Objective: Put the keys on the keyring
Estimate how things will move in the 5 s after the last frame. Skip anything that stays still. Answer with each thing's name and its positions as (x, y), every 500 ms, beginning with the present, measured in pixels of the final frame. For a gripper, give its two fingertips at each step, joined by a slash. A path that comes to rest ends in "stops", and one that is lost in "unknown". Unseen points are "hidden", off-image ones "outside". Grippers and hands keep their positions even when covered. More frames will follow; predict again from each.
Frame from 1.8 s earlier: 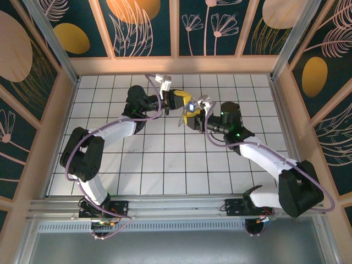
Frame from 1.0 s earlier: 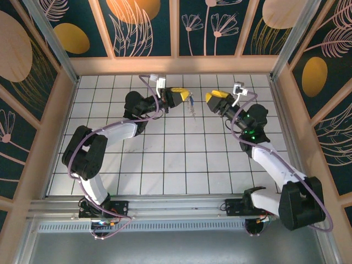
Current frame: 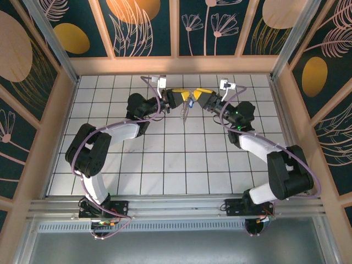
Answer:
large metal keyring: (185, 111) (186, 111) (186, 110) (187, 109) (192, 108) (190, 103) (191, 104) (190, 104) stops
key with blue tag: (191, 102) (190, 102) (189, 102) (190, 101) (194, 100) (195, 96) (192, 96) stops
robot's left gripper: (189, 93)/(189, 93) (189, 93)/(189, 93) (189, 92)/(189, 92) (189, 91)/(189, 91) (189, 88)/(190, 90) (184, 79)/(185, 82) (186, 82)/(187, 84) (187, 85)/(188, 87) (189, 87)/(189, 89) stops

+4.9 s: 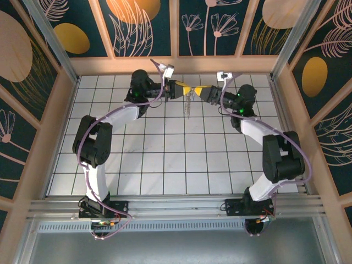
robot's right gripper: (196, 89)/(197, 88) (196, 99)/(201, 97) (191, 102)/(197, 100) (192, 98)/(194, 97) (190, 100)/(190, 100) (186, 101)/(186, 100) (191, 106)/(195, 103) (201, 97)/(206, 94) (203, 86)/(206, 85) (199, 85)/(200, 85) (192, 83)/(193, 82)

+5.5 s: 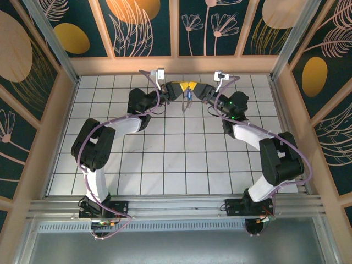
large metal keyring: (187, 100) (185, 98) (195, 100) (189, 100) stops
key with blue tag: (189, 94) (189, 94) (196, 91) (194, 89) (194, 92) stops
robot's left gripper: (188, 84)/(188, 84) (187, 83)/(187, 84) (183, 80)/(184, 81) (186, 76)/(187, 78) (187, 80)/(188, 82) (187, 80)/(188, 82) (188, 81)/(189, 82) (189, 82)/(189, 82) (190, 84)/(190, 84) (189, 83)/(189, 83) (188, 81)/(188, 81)
robot's right gripper: (191, 83)/(191, 83) (190, 82)/(190, 82) (198, 80)/(198, 80) (194, 78)/(194, 78) (194, 82)/(194, 82) (192, 82)/(192, 82) (191, 82)/(191, 82) (191, 82)/(191, 82) (191, 81)/(192, 81) (202, 89)/(205, 89) (192, 97)/(198, 96)

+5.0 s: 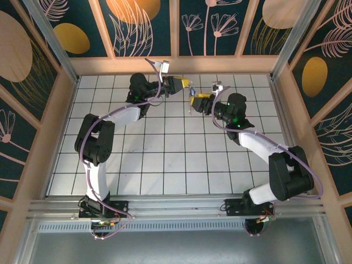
large metal keyring: (191, 101) (190, 101) (182, 97) (185, 100) (186, 98) (188, 100) (188, 100) (190, 99) (192, 97) (192, 98) (190, 99)
robot's right gripper: (192, 97)/(198, 96) (190, 94)/(192, 93) (188, 96)/(188, 96) (186, 99)/(190, 96) (202, 93)/(207, 91) (199, 86)/(201, 86) (194, 84)/(195, 83) (193, 83)/(193, 83) (195, 82)/(195, 82) (199, 79)/(199, 79) (195, 84)/(195, 84)

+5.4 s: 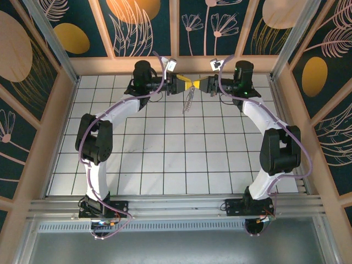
large metal keyring: (189, 101) (190, 101) (192, 102) (193, 102) (192, 101) (190, 98) (186, 95) (184, 93) (186, 95) (188, 98) (195, 100)
robot's right gripper: (194, 83)/(194, 83) (194, 83)/(194, 83) (194, 82)/(195, 82) (204, 92)/(208, 91) (194, 99)/(200, 97) (193, 91)/(197, 90) (191, 94)/(191, 94) (189, 94)/(189, 94) (187, 95)/(187, 95) (202, 97)/(206, 95) (204, 86)/(208, 85)

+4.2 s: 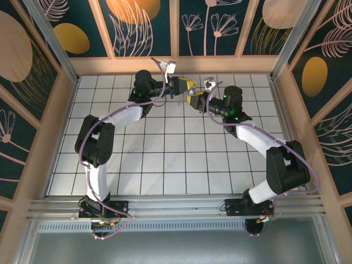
large metal keyring: (186, 96) (189, 100) (196, 100) (194, 99) (191, 99) (194, 100) (194, 100) (196, 102) (190, 104) stops
robot's left gripper: (193, 83)/(193, 83) (194, 82)/(194, 82) (194, 83)/(194, 83) (193, 83)/(193, 83) (193, 82)/(193, 82) (193, 81)/(193, 82) (186, 77)/(188, 79) (188, 80)/(189, 83) (191, 83)/(192, 86) (191, 86)/(191, 89) (192, 86)/(192, 88)
robot's right gripper: (188, 96)/(190, 95) (204, 93)/(208, 92) (202, 83)/(205, 82) (200, 82)/(202, 82) (196, 81)/(197, 81) (196, 81)/(196, 81) (201, 80)/(201, 80) (198, 84)/(198, 84) (193, 88)/(193, 88) (194, 86)/(194, 86) (194, 85)/(194, 85)

